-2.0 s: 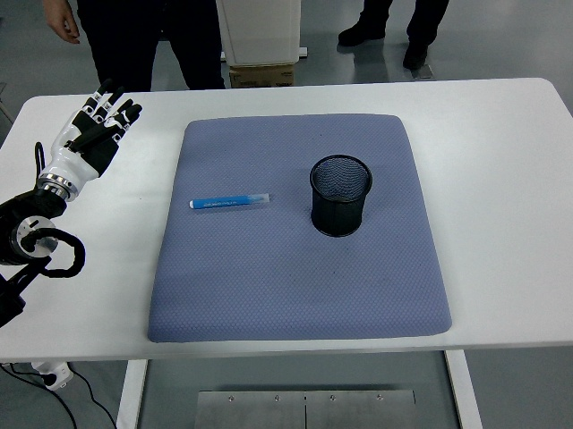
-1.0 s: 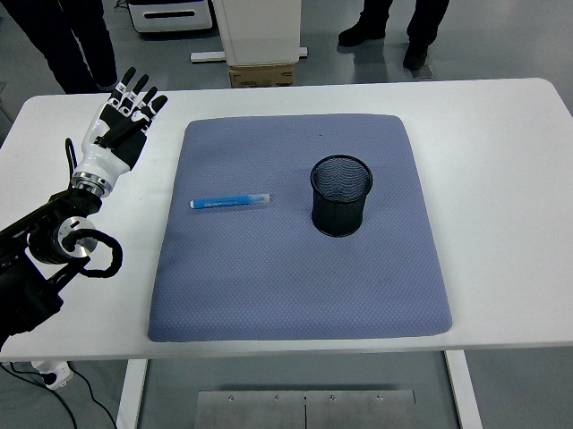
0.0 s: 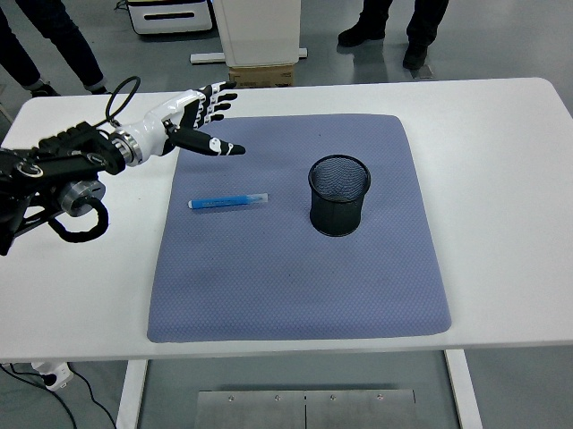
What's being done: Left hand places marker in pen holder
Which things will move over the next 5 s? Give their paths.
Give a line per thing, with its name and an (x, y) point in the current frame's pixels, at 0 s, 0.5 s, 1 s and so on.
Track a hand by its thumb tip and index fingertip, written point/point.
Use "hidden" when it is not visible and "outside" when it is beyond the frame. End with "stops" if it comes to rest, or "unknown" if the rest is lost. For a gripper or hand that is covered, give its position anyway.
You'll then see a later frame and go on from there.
blue marker with clear cap: (229, 201) (229, 201) (229, 201) (229, 201) (229, 201) (229, 201) (229, 202) (228, 205) (227, 209) (225, 212) (224, 214)
black and white five-fingered robot hand: (244, 150)/(235, 84) (223, 202)/(249, 135) (213, 222)/(261, 165) (209, 220)/(258, 168) (208, 223)/(259, 173) (211, 228)/(263, 179) (215, 230)/(263, 187) (219, 228)/(259, 198) (223, 224)/(251, 208) (223, 223)/(246, 214) (224, 222)/(242, 216)

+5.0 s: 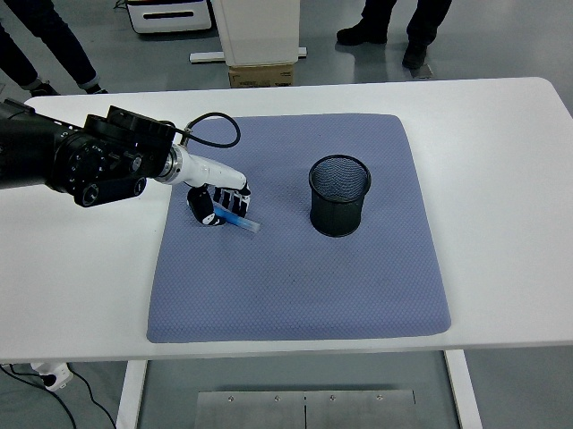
blue marker with clear cap: (224, 214) (224, 214) (224, 210) (228, 201) (231, 208) (230, 216) stops
black and white five-fingered robot hand: (224, 222)/(242, 216) (223, 222)/(240, 217) (224, 215)/(238, 213) (231, 207)/(241, 208) (230, 207)/(249, 204) (228, 210)/(250, 205) (230, 216)/(252, 212) (228, 221)/(250, 217) (230, 222)/(249, 218) (230, 222)/(248, 219) (229, 217)/(243, 219)

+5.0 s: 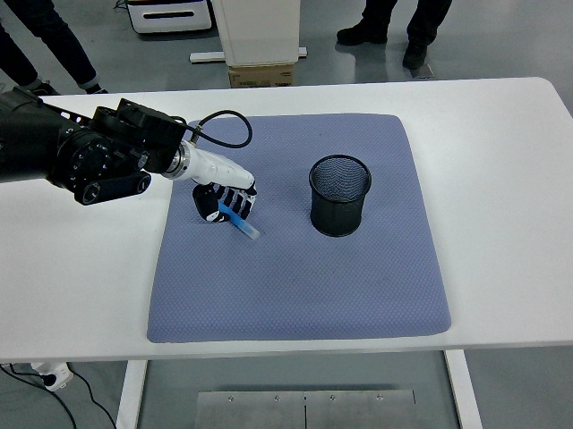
blue marker with clear cap: (230, 214) (238, 198) (262, 172) (282, 134) (316, 123) (352, 114) (381, 126) (397, 149) (386, 154) (339, 186) (335, 190)
black and white five-fingered robot hand: (229, 217)/(243, 219) (236, 201)/(250, 201) (260, 176)/(275, 172) (281, 137)/(294, 130) (314, 127)/(326, 117) (351, 117)/(362, 103) (381, 128)/(391, 112) (398, 150)/(409, 136) (390, 154)/(404, 135) (368, 163)/(390, 80) (319, 135)/(320, 58)

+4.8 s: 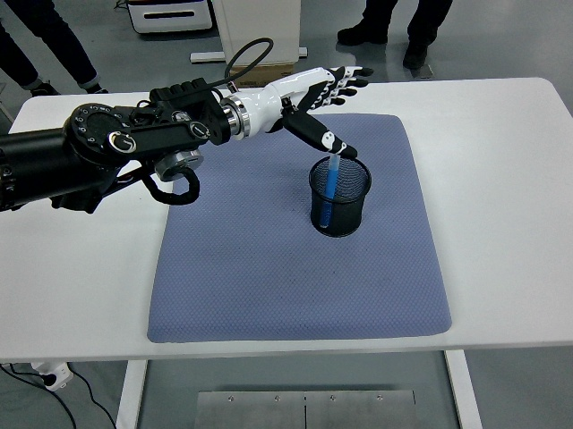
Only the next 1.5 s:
blue marker with clear cap: (329, 189) (343, 190) stops
black and white five-fingered robot hand: (356, 155)/(372, 72) (269, 107)/(248, 40) (201, 105)/(163, 60) (165, 124)/(124, 93)

